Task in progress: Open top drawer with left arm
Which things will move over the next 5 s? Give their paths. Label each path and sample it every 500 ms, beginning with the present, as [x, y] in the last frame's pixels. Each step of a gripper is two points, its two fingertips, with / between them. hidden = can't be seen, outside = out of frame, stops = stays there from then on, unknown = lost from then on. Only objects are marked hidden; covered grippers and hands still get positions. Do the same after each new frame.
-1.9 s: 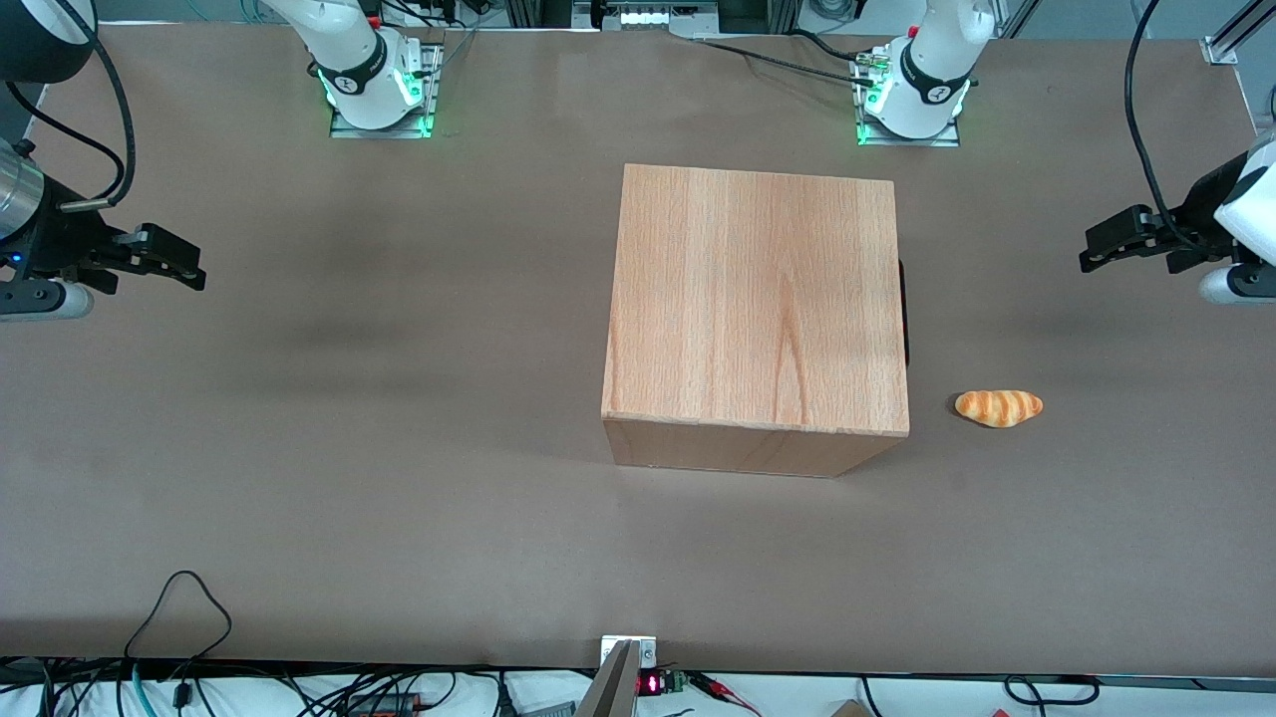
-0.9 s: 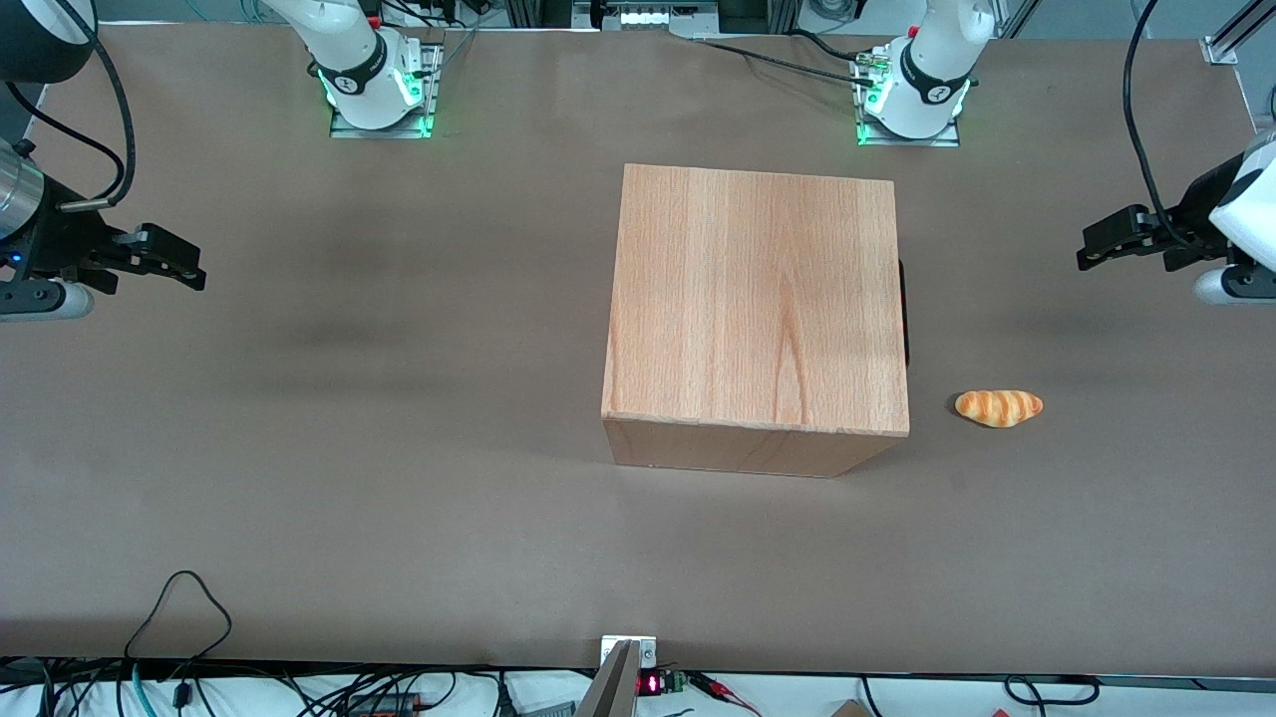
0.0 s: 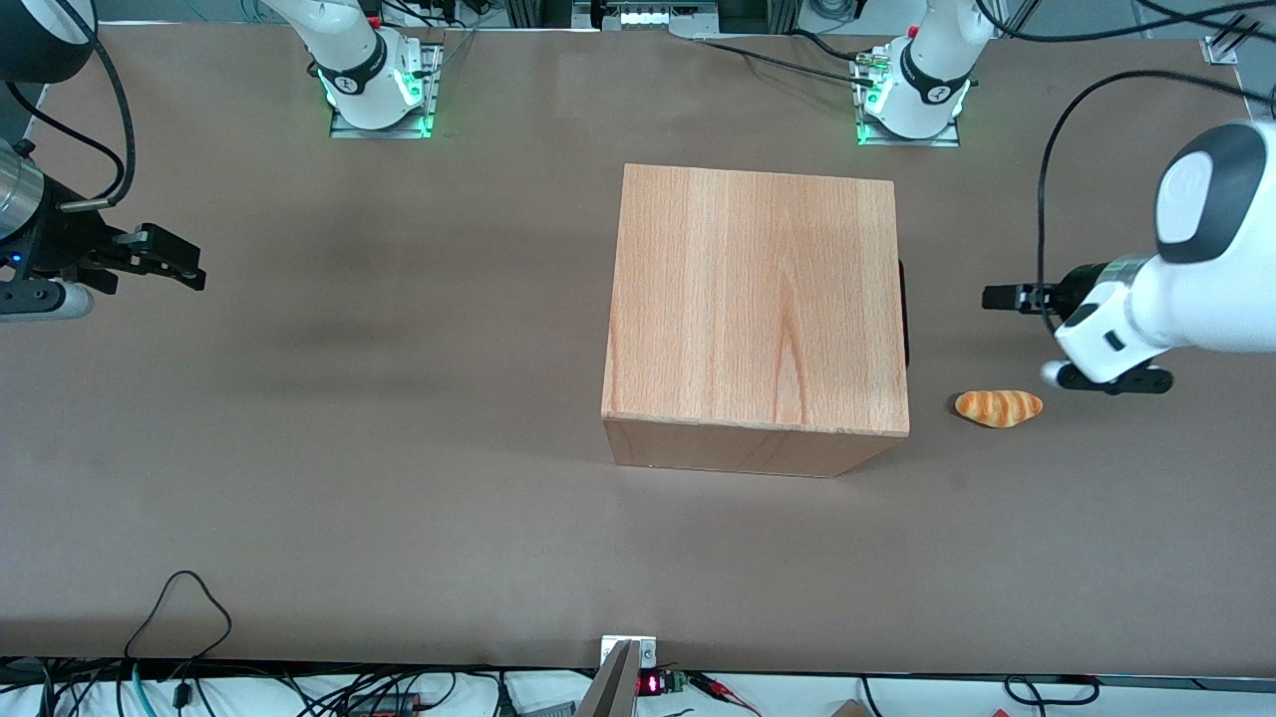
wooden top drawer with black handle: [795, 323] [795, 323] [795, 323] [795, 323] [798, 323] [802, 323] [809, 323] [835, 326] [868, 327] [907, 329] [940, 331]
gripper: [986, 299]/[1052, 302] [944, 299]/[1004, 305] [912, 307]/[966, 314] [896, 313]/[948, 319] [895, 326]/[945, 330] [893, 331]/[943, 335] [900, 340]/[950, 343] [927, 346]/[977, 347] [957, 349]/[1008, 348] [1001, 353]/[1051, 349] [1030, 356]/[1078, 349]

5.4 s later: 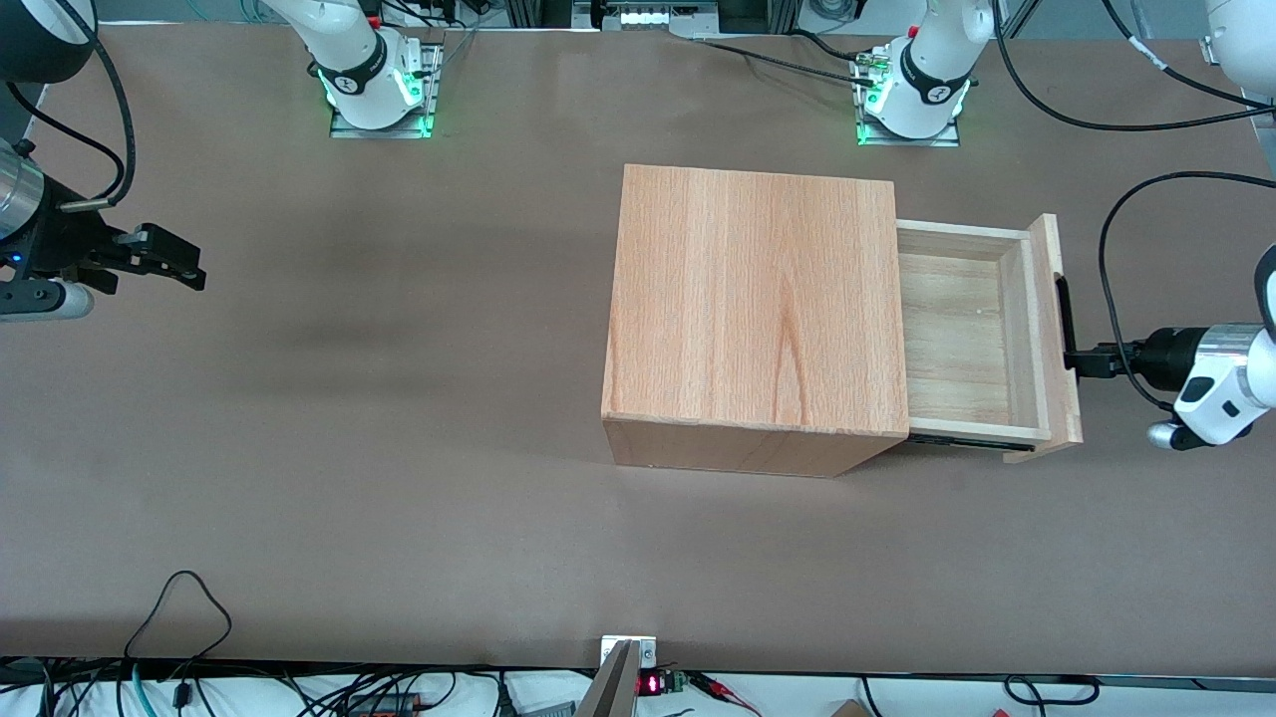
wooden top drawer with black handle: [957, 333] [988, 335] [995, 335] stops
gripper: [1049, 359]/[1098, 350] [1082, 366]/[1131, 354] [1088, 366]/[1136, 354] [1090, 366]/[1138, 356] [1091, 366]/[1140, 357] [1093, 367]/[1142, 362] [1110, 374]/[1162, 371] [1123, 369]/[1176, 366] [1136, 349]/[1192, 348] [1109, 339]/[1172, 338] [1061, 321]/[1132, 321]

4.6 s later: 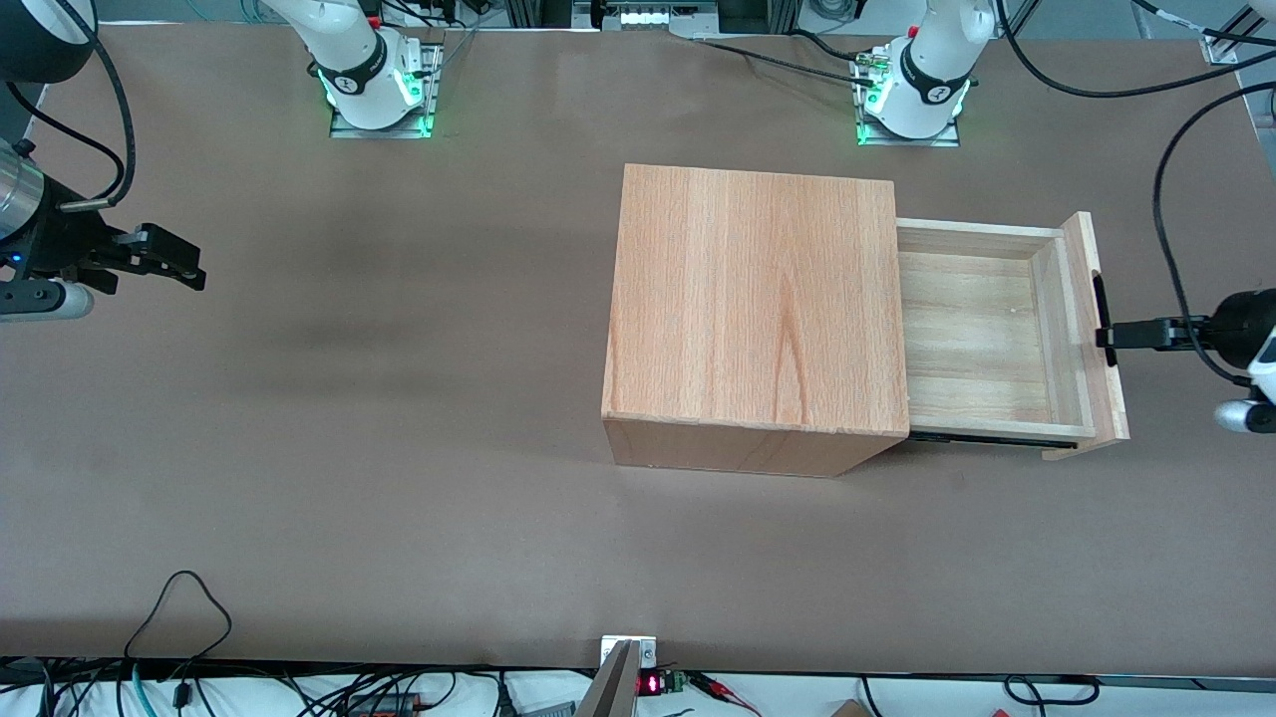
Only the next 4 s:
gripper: [1100, 338]/[1164, 337] [1049, 314]/[1120, 313] [1039, 291]/[1113, 290] [1046, 295]/[1127, 296] [1061, 266]/[1142, 266] [1060, 275]/[1141, 276] [1080, 279]/[1160, 277] stops

